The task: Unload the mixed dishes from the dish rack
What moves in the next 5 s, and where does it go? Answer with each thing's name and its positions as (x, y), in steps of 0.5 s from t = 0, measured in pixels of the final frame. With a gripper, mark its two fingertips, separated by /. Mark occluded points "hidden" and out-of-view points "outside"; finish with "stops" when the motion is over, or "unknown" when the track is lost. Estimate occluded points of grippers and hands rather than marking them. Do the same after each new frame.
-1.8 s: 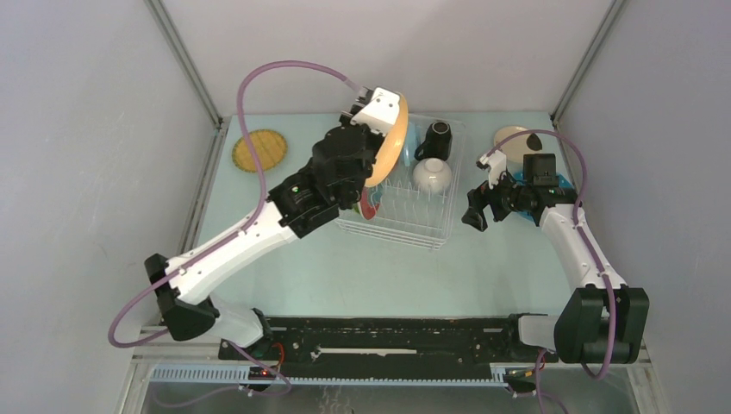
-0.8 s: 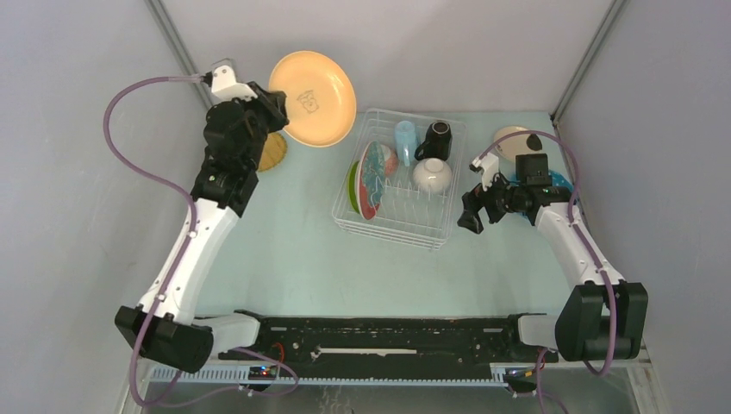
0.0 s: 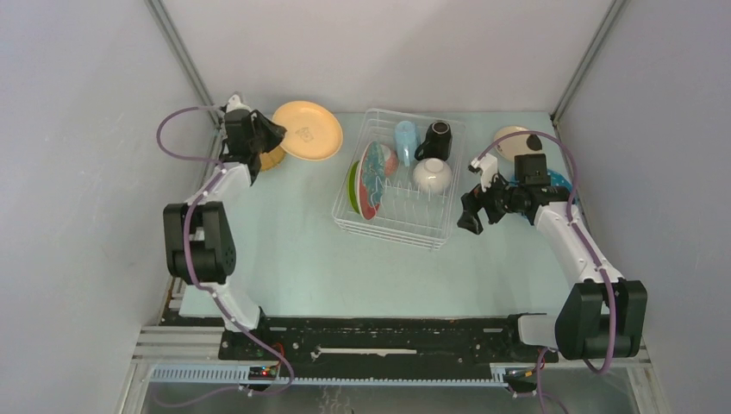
orange plate: (306, 130) (316, 134) (320, 146) (321, 153) stops
robot's left gripper: (281, 130)/(283, 128) (293, 134)/(295, 133) (300, 145)/(302, 144) (296, 158)/(307, 148) (275, 158)/(294, 143) (257, 172)/(278, 153) (271, 181)/(290, 166) (314, 177)/(341, 179) (337, 162)/(368, 166) (351, 163)/(372, 167) (356, 163)/(375, 168)

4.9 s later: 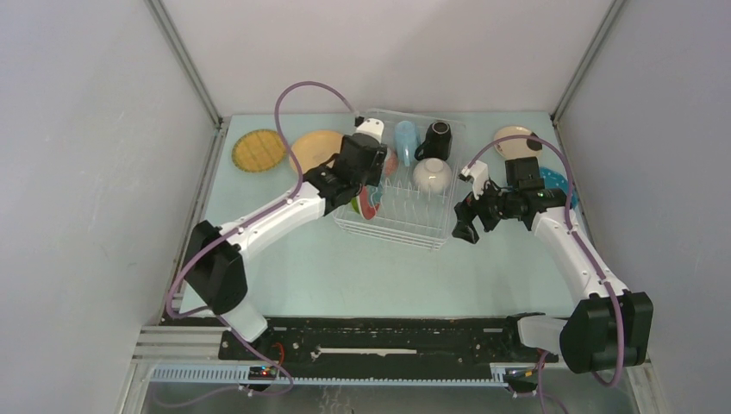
red and teal floral plate: (371, 181) (370, 181) (369, 181) (364, 175) (362, 173) (367, 186) (373, 199) (387, 208) (400, 213) (405, 213) (408, 213)
robot's left gripper: (355, 162)/(375, 167) (360, 167)/(366, 168) (359, 165)/(359, 165) (356, 160)/(356, 160) (357, 147)/(357, 147) (349, 157)/(349, 157) (345, 186)/(345, 186) (362, 207)/(362, 207) (370, 201)/(370, 201) (375, 201)/(375, 201) (379, 200)/(379, 200)
robot's right gripper: (453, 233)/(470, 212) (453, 233)/(470, 212) (453, 233)/(470, 212) (453, 233)/(470, 212) (453, 233)/(470, 212) (452, 233)/(468, 211) (446, 233)/(458, 210) (441, 220)/(452, 203) (438, 215)/(448, 204) (436, 215)/(442, 207) (436, 214)/(436, 212)

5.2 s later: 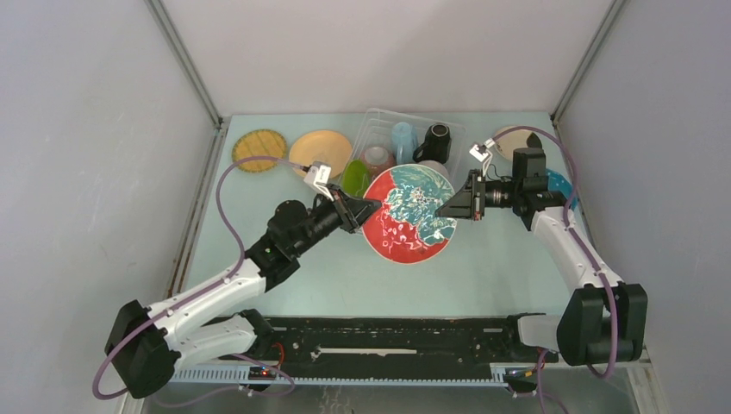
red and teal floral plate: (409, 214) (425, 211) (442, 208) (482, 208) (489, 222) (496, 237) (498, 245) stops
robot's left gripper: (379, 201)/(379, 201) (372, 189)/(387, 195) (336, 187)/(360, 196) (319, 193)/(347, 203) (317, 194)/(346, 205) (317, 199)/(345, 209) (317, 199)/(345, 209) (317, 199)/(344, 210) (317, 199)/(345, 209) (322, 202)/(351, 207) (332, 173)/(360, 173)
robot's right gripper: (436, 211)/(436, 211) (449, 208)/(449, 208) (471, 208)/(471, 208) (513, 212)/(513, 212) (536, 229)/(536, 229) (525, 240)/(525, 240) (519, 249)/(523, 250) (519, 253)/(532, 258) (537, 242)/(560, 245) (473, 213)/(490, 194) (462, 223)/(475, 207)

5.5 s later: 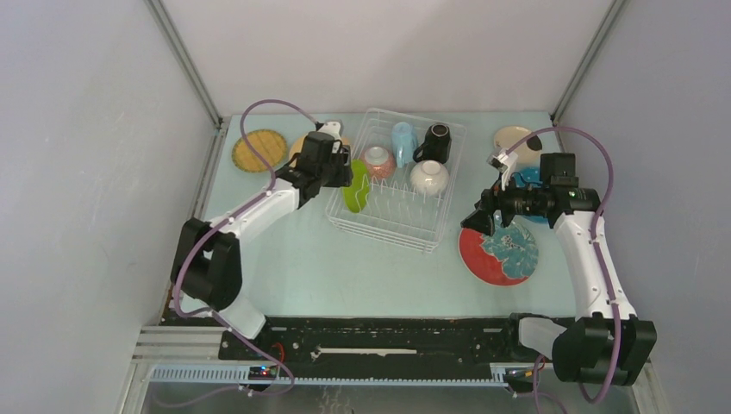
small green plate: (355, 185) (355, 185) (350, 176) (343, 161) (316, 159) (279, 178) (269, 195) stops
robot's left gripper: (337, 174)/(351, 175) (341, 177)/(346, 177) (338, 171)/(340, 172) (325, 152)/(325, 152) (291, 157)/(291, 157) (260, 195)/(260, 195) (254, 211)/(254, 209) (249, 220)/(249, 192) (239, 213)/(244, 185) (271, 204)/(292, 199) (254, 218)/(284, 214)
robot's right gripper: (461, 223)/(474, 206) (461, 224)/(473, 207) (461, 224)/(474, 207) (461, 224)/(474, 208) (460, 224)/(473, 208) (460, 225)/(473, 209) (459, 225)/(472, 209) (459, 225)/(472, 209) (460, 224)/(472, 205) (435, 210)/(446, 181) (388, 164)/(410, 144)

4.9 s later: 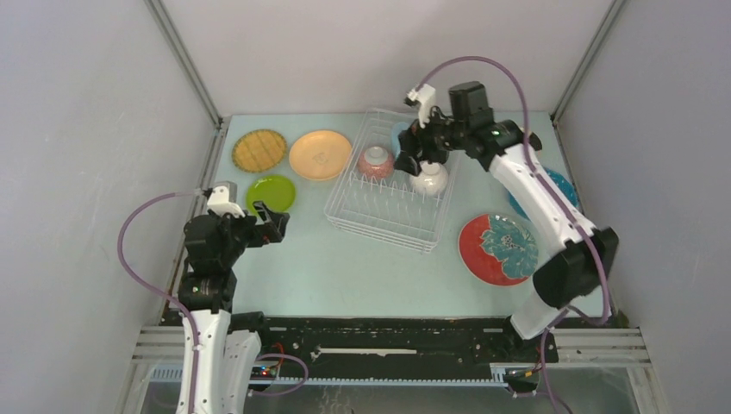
light blue mug: (403, 142) (403, 142) (403, 142) (403, 142) (403, 142) hidden (407, 137) (416, 123) (429, 120) (428, 142) (420, 147)
robot's left gripper: (257, 217)/(287, 214) (250, 219)/(280, 214) (250, 219)/(281, 215) (250, 220)/(281, 215) (251, 220)/(281, 215) (251, 220)/(281, 215) (251, 220)/(281, 215) (251, 220)/(282, 215) (276, 205)/(299, 204) (345, 196)/(354, 206) (379, 180)/(388, 181)
robot's right gripper: (394, 166)/(412, 144) (385, 152)/(413, 146) (392, 145)/(410, 143) (395, 148)/(407, 147) (397, 148)/(410, 145) (407, 154)/(419, 150) (414, 153)/(418, 151) (424, 135)/(428, 134) (436, 135)/(438, 136) (429, 161)/(429, 162) (419, 169)/(418, 170)

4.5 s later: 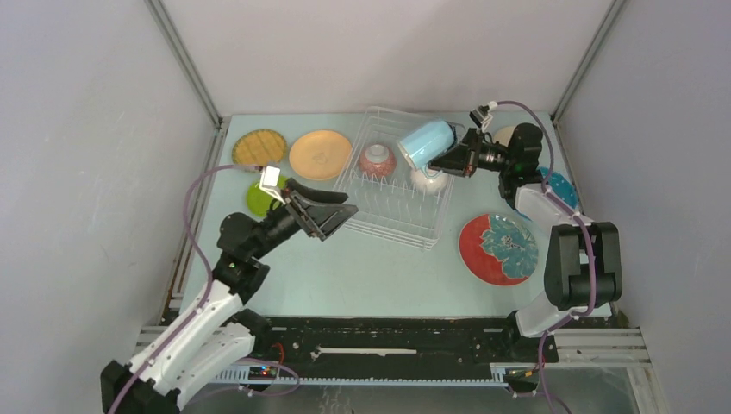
light blue mug: (426, 144) (420, 148) (413, 151) (405, 154) (393, 157) (376, 160) (343, 166) (302, 187) (265, 218) (236, 238) (234, 234)
robot's left gripper: (347, 195)/(356, 205) (379, 179)/(389, 180) (395, 162)/(400, 156) (404, 156)/(404, 156) (398, 164)/(398, 164) (374, 164)/(374, 164) (346, 170)/(346, 170) (304, 186)/(304, 186) (266, 212)/(266, 212) (243, 227)/(243, 227) (240, 220)/(242, 218)
robot's right gripper: (428, 163)/(428, 164) (419, 170)/(418, 170) (414, 174)/(413, 174) stops

